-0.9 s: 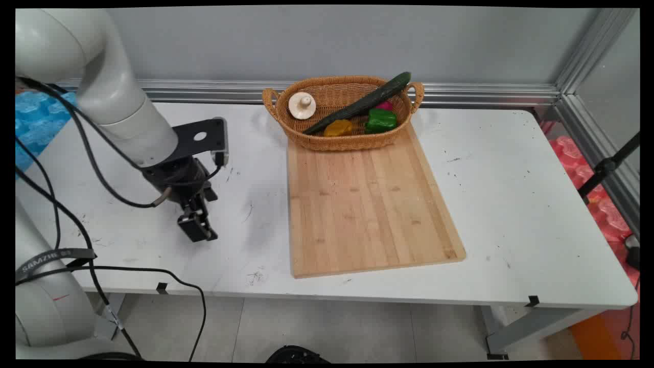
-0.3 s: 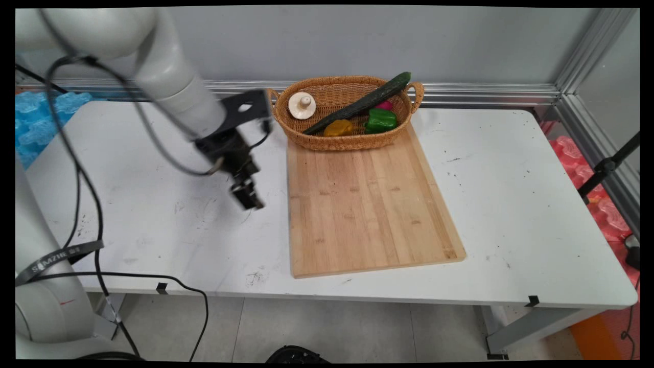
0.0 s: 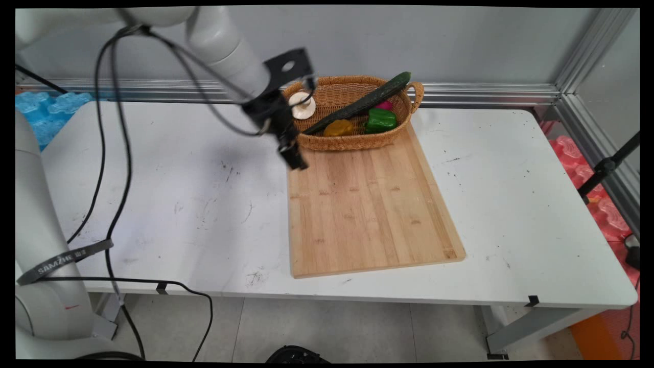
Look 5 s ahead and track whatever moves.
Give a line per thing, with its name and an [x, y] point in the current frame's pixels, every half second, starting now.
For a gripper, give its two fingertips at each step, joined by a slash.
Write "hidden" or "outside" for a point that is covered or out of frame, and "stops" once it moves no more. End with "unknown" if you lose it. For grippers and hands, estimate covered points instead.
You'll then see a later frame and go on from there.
dark green cucumber: [361, 105] [361, 105] [361, 105] [361, 105] [360, 105] [359, 104] [361, 102] [379, 94] [398, 85] [407, 90] [397, 120]
black robot gripper: [296, 168]/[305, 167] [330, 126]/[337, 124] [346, 111]/[353, 107] [351, 110]/[356, 104] [353, 111]/[355, 104] [354, 112]/[353, 103] [357, 111]/[354, 101] [374, 104]/[371, 93] [391, 96]/[388, 84] [400, 101]/[397, 89] [391, 131]/[388, 118]

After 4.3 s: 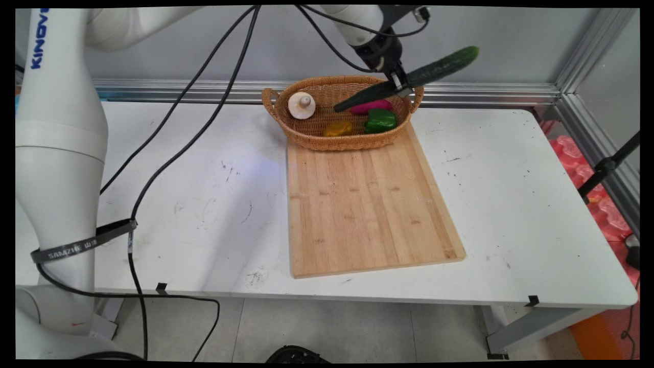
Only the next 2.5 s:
dark green cucumber: [410, 80] [400, 110] [391, 140] [382, 168] [374, 178] [370, 183]
black robot gripper: [403, 91]/[400, 79] [394, 121]/[391, 108] [386, 152]/[383, 138] [378, 181]/[374, 166] [371, 192]/[367, 175] [369, 203]/[364, 176]

